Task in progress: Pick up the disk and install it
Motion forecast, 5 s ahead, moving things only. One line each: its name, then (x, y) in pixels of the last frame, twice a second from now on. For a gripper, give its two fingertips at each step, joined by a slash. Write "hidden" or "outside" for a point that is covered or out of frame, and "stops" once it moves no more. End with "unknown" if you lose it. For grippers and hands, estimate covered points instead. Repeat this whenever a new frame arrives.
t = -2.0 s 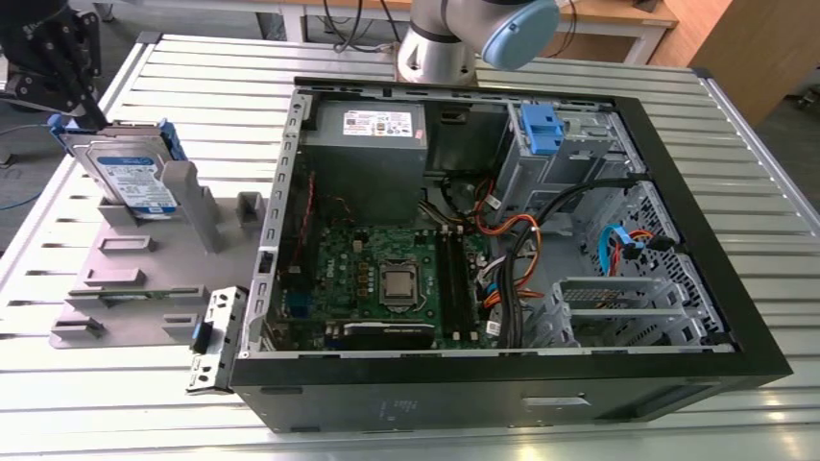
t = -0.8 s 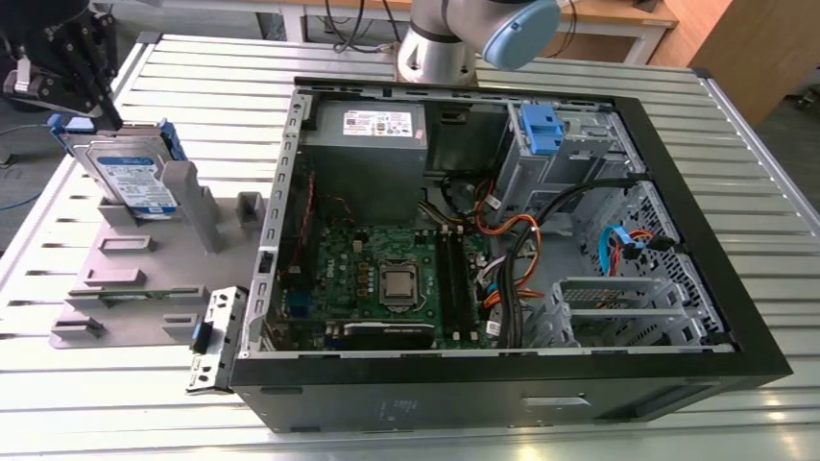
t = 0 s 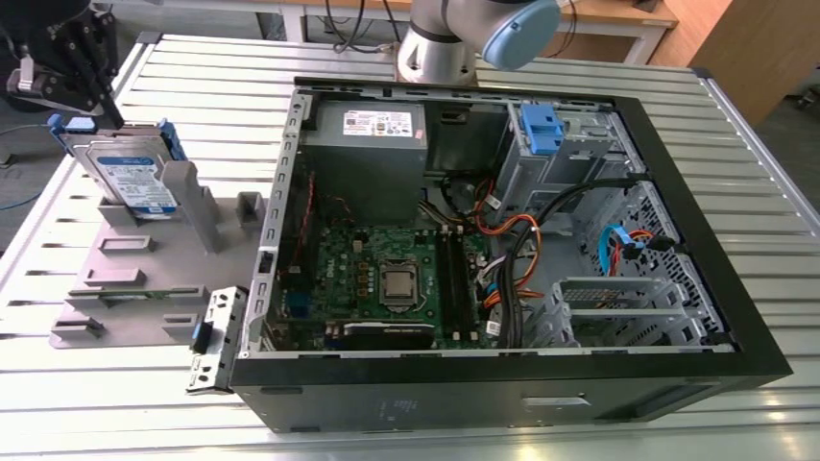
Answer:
gripper: (116, 127)/(116, 127) (116, 127)/(116, 127) (116, 127)/(116, 127) (116, 127)/(116, 128) (117, 127)/(116, 128) (118, 126)/(115, 130) (122, 118)/(111, 137) (124, 112)/(106, 141) stops

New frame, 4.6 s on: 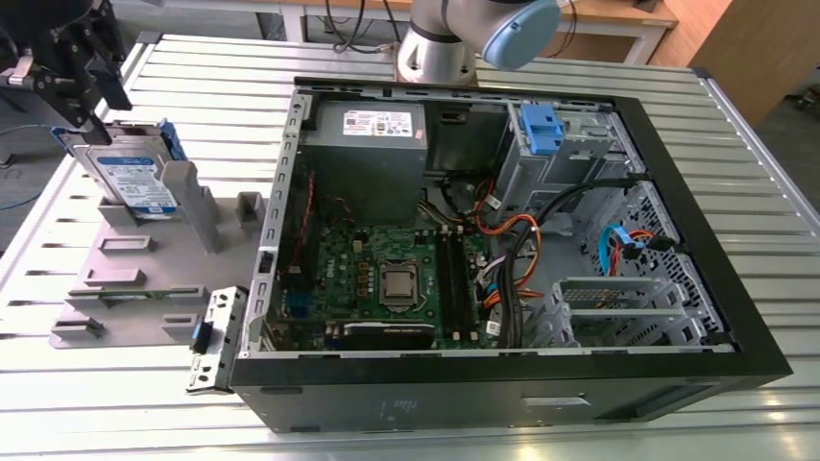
gripper: (125, 111)/(106, 143) (126, 112)/(107, 144) (128, 116)/(109, 147) (130, 121)/(112, 152) (134, 126)/(115, 158) (136, 131)/(118, 163) stops

